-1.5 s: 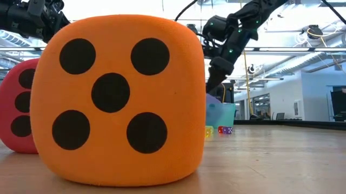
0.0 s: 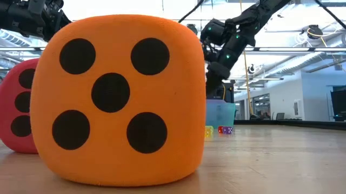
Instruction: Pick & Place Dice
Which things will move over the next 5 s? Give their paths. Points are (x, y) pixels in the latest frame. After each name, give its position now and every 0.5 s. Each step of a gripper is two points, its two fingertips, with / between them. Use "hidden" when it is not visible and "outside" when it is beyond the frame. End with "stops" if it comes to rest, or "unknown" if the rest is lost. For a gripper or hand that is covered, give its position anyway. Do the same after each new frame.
robot's right gripper: (201, 94)/(201, 94) (210, 24)/(210, 24) (231, 40)/(231, 40) (209, 46)/(209, 49) (167, 12)/(167, 25) (154, 34)/(147, 49) (147, 55)/(130, 68) (152, 67)/(138, 77) (153, 92)/(139, 98) (156, 100)/(140, 105) (157, 105)/(140, 107)

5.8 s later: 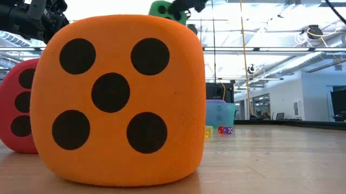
large green foam die: (168, 19) hidden hidden hidden hidden hidden (197, 99) (200, 95) (203, 97) (205, 98) (208, 97)
large purple foam die: (213, 113) (213, 113) (213, 113) (213, 113) (213, 113) (213, 113) (216, 113) (218, 113) (221, 113) (222, 113) (225, 113)
translucent teal plastic bin: (205, 116) (205, 116) (205, 116) (205, 116) (205, 116) (205, 116) (207, 116) (210, 116) (212, 116) (215, 116) (218, 116)
robot's right gripper: (170, 12)/(164, 25) (189, 70)/(190, 73) (191, 84)/(192, 84) (193, 86)/(193, 84) (182, 71)/(184, 71) (195, 95)/(192, 87) (198, 97)/(196, 90) (199, 87)/(196, 81) (209, 100)/(203, 92) (206, 98)/(202, 90) (207, 94)/(203, 85)

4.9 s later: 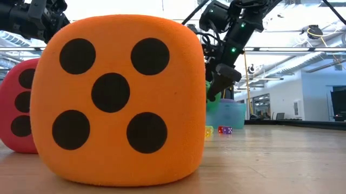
large green foam die: (206, 98) (215, 95) (206, 81) (204, 76) (211, 91) (213, 93) (208, 90) (211, 83) (212, 87) (211, 94) (211, 93)
large purple foam die: (223, 113) (232, 114) stops
translucent teal plastic bin: (216, 116) (226, 116) (226, 116) (226, 116) (228, 116) (230, 116) (228, 116) (230, 116) (229, 116) stops
robot's right gripper: (208, 96)/(203, 87) (217, 95)/(213, 87) (207, 75)/(204, 69) (210, 80)/(211, 75) (215, 92)/(215, 85) (224, 105)/(221, 98) (218, 102)/(215, 97) (211, 76)/(207, 72) (219, 92)/(214, 87) (217, 103)/(213, 97) (217, 96)/(214, 92)

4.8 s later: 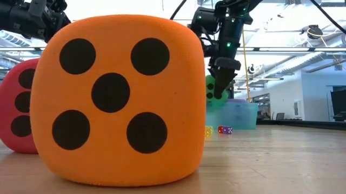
large green foam die: (212, 93) (208, 92) (204, 92) (200, 92) (197, 92) hidden (192, 95) (195, 94) hidden hidden hidden
large purple foam die: (233, 113) (232, 113) (230, 113) (227, 113) (224, 113) (221, 113) (219, 113) (221, 113) (221, 113) (218, 114) (218, 114)
translucent teal plastic bin: (227, 116) (226, 116) (224, 116) (221, 116) (218, 115) (213, 115) (211, 115) (214, 115) (213, 115) (209, 116) (209, 116)
robot's left gripper: (96, 36)/(96, 35) (96, 36)/(96, 35) (126, 40)/(126, 40) (185, 48)/(185, 48) (197, 62)/(197, 62) (195, 67)/(195, 67) (196, 79)/(196, 79) (198, 83)/(198, 83) (195, 94)/(195, 94) (184, 54)/(184, 54) (117, 19)/(117, 19)
robot's right gripper: (217, 96)/(213, 92) (215, 95)/(213, 92) (210, 96)/(206, 92) (210, 95)/(204, 92) (200, 90)/(195, 89) (194, 88)/(189, 86) (195, 90)/(192, 86) (198, 82)/(192, 83) (194, 69)/(190, 70) (202, 34)/(201, 41) (241, 5)/(236, 14)

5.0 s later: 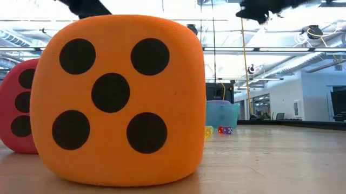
large orange foam die: (118, 100) (118, 100) (118, 100) (118, 100) (118, 100) (118, 100) (118, 100) (122, 100) (132, 98) (141, 96) (141, 96)
large red foam die: (39, 106) (39, 106) (39, 106) (39, 106) (39, 106) (39, 106) (39, 106) (37, 105) (31, 103) (27, 102) (27, 102)
robot's left gripper: (117, 19)/(117, 19) (104, 44)/(104, 44) (100, 58)/(91, 50) (99, 50)/(63, 17) (94, 61)/(53, 24) (90, 63)/(53, 20) (84, 78)/(42, 45) (81, 79)/(33, 38) (98, 72)/(62, 18) (97, 21)/outside (86, 44)/outside
robot's right gripper: (241, 5)/(236, 14) (249, 41)/(249, 42) (251, 56)/(251, 57) (251, 62)/(251, 62) stops

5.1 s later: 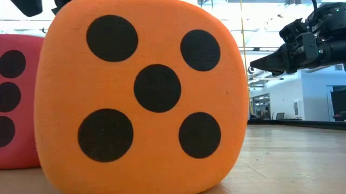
large red foam die: (27, 102) (27, 102) (29, 102) (30, 102) (30, 103) (31, 103) (31, 103) (33, 103) (85, 74) (150, 26) (192, 3)
robot's left gripper: (87, 41)/outside (75, 63)/outside (79, 48)/outside (79, 67)/(0, 31) (86, 102)/(15, 87) (83, 111)/(10, 101) (86, 119)/(14, 115) (90, 118)/(24, 114) (114, 61)/(92, 53) (147, 17)/(148, 14) (195, 19)/(201, 5)

